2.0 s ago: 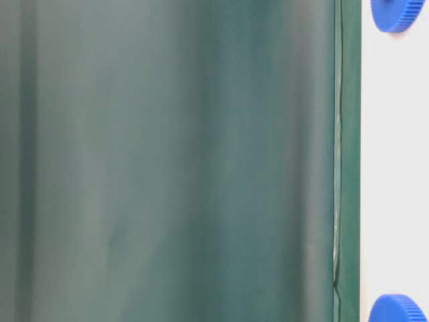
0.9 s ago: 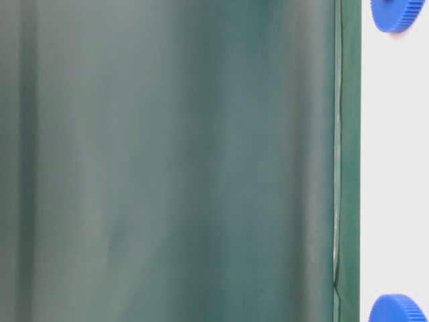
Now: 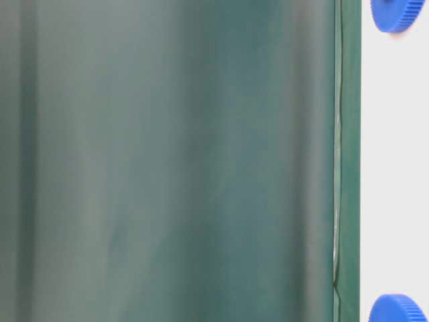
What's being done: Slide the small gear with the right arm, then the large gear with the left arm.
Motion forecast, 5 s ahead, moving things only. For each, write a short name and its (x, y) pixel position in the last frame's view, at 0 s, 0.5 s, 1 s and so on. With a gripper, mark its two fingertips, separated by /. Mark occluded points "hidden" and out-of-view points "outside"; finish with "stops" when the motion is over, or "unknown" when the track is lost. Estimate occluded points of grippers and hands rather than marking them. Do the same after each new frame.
small blue gear: (396, 12) (396, 12) (396, 12) (396, 15) (396, 15) (394, 15) (394, 18) (399, 58) (401, 195) (402, 258) (402, 258)
right gripper: outside outside outside outside outside outside outside (379, 52)/(380, 47) (380, 196)/(381, 191) (381, 262)/(381, 256) (381, 262)/(381, 256)

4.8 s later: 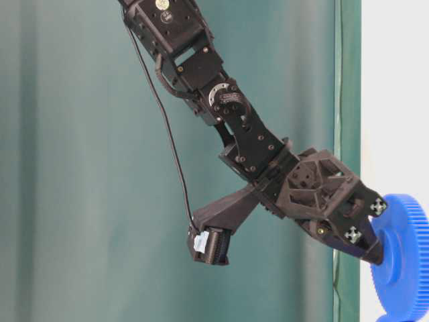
small blue gear: (402, 258) (402, 258) (402, 231) (401, 137) (397, 36) (394, 10) (392, 3) stops
right gripper: (381, 262)/(381, 256) (381, 262)/(381, 256) (382, 235)/(382, 229) (380, 141)/(380, 135) (376, 29)/(377, 23) outside outside outside outside outside outside

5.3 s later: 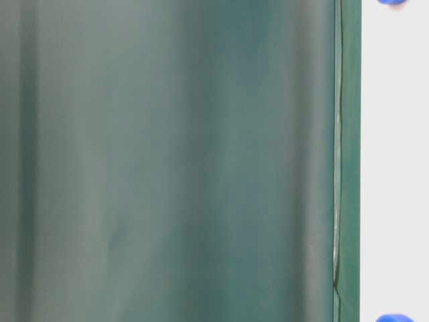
large blue gear: (395, 319) (395, 318) (395, 318) (395, 316) (396, 294) (398, 190) (399, 86) (399, 85) (397, 133) (395, 181) (395, 228)
left gripper: outside outside outside outside (375, 280)/(375, 285) (376, 187)/(377, 193) (377, 78)/(378, 84) (376, 76)/(377, 81) (375, 125)/(375, 131) (373, 175)/(373, 180) outside

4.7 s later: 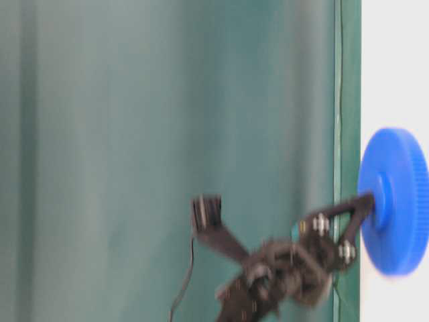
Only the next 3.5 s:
large blue gear: (395, 201) (395, 247) (396, 293) (396, 312) stops

